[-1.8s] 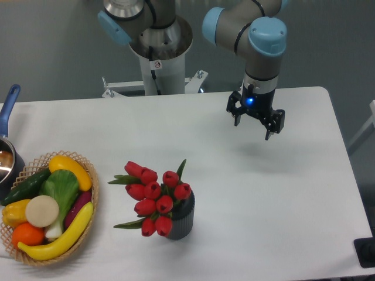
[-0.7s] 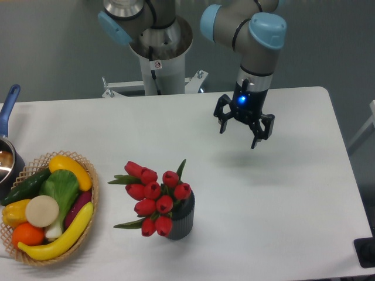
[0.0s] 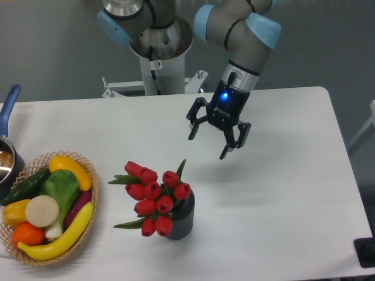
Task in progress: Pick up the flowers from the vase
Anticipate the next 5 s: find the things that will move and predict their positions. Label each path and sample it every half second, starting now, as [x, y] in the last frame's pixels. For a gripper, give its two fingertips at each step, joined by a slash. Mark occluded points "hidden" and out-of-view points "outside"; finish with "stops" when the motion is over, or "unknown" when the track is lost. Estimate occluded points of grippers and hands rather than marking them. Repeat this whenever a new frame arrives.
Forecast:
red tulip bouquet: [156, 198] [156, 198] [156, 198] [156, 198] [156, 198] [156, 198] [156, 198] [154, 198] [157, 194] [163, 187] [171, 177]
gripper: [219, 157]/[191, 139] [211, 172]/[182, 151] [196, 185]/[168, 160] [190, 196]/[164, 169] [191, 203]/[165, 175] [185, 211]/[160, 183] [177, 212]/[156, 187] [169, 207]/[159, 195] [171, 205]/[161, 194] [174, 198]/[163, 186] [181, 189]/[169, 176]

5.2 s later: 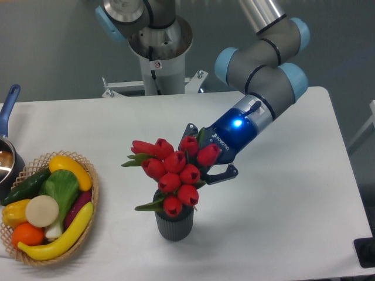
red tulip bouquet: [174, 174] [179, 172] [190, 160] [210, 147] [245, 134] [282, 129] [306, 138] [312, 155] [308, 167] [300, 180] [281, 184]
gripper: [184, 188]/[172, 174] [186, 187]/[174, 173] [195, 178]/[181, 163] [210, 167]/[195, 152] [237, 157]/[221, 142] [278, 149]/[261, 135] [306, 154]/[288, 144] [316, 161]/[297, 155] [316, 165]/[297, 161] [312, 168]/[296, 165] [299, 169]/[284, 166]

